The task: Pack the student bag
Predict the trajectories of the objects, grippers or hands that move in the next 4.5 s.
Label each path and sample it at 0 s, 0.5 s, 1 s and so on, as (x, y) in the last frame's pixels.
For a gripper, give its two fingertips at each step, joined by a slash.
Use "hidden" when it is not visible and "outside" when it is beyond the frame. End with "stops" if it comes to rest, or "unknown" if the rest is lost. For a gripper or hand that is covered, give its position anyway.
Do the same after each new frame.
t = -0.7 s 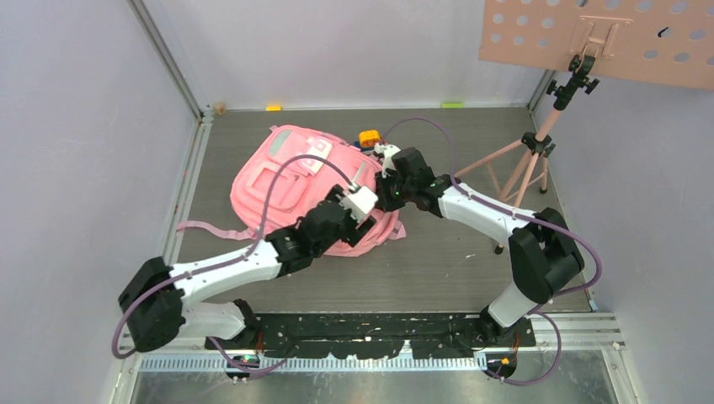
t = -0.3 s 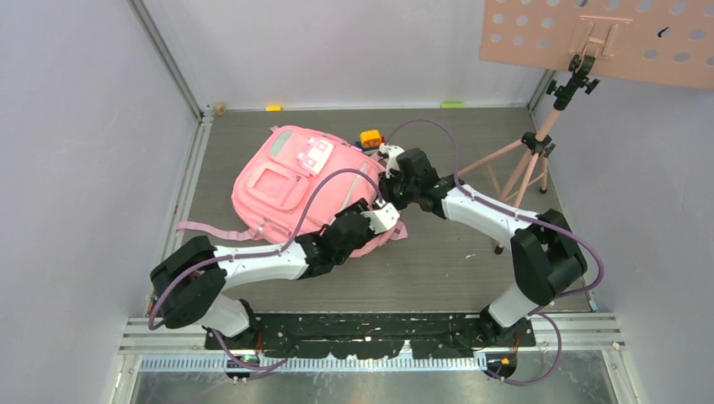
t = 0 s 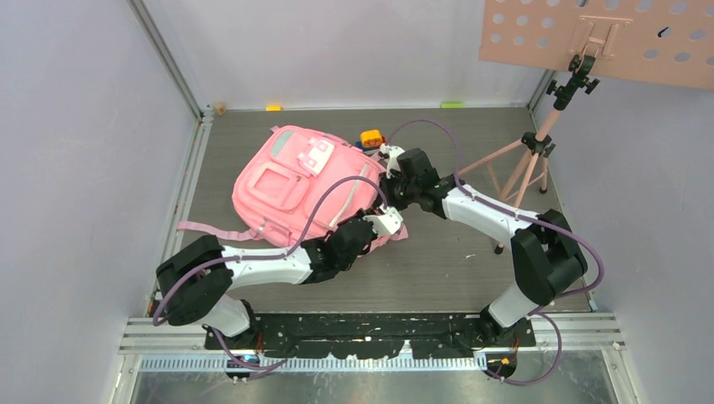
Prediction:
pink backpack: (311, 190) (312, 197) (314, 204) (314, 204) (315, 204) (312, 209) (309, 215) (306, 216) stops
robot's left gripper: (361, 212)/(362, 213) (344, 223)/(346, 224) (325, 230)/(330, 234) (344, 201)/(368, 219) (365, 203)/(370, 208) (357, 210)/(358, 211) (338, 221)/(340, 222) (329, 223)/(331, 223) (300, 223)/(331, 242) (278, 207)/(310, 213)
robot's right gripper: (377, 206)/(377, 206) (381, 200)/(382, 200) (374, 201)/(374, 201) (377, 200)/(378, 200) (377, 201)/(378, 200) (375, 203)/(375, 203) (362, 208)/(362, 208) (353, 208)/(353, 208) (362, 192)/(379, 183) (396, 184)/(423, 177)

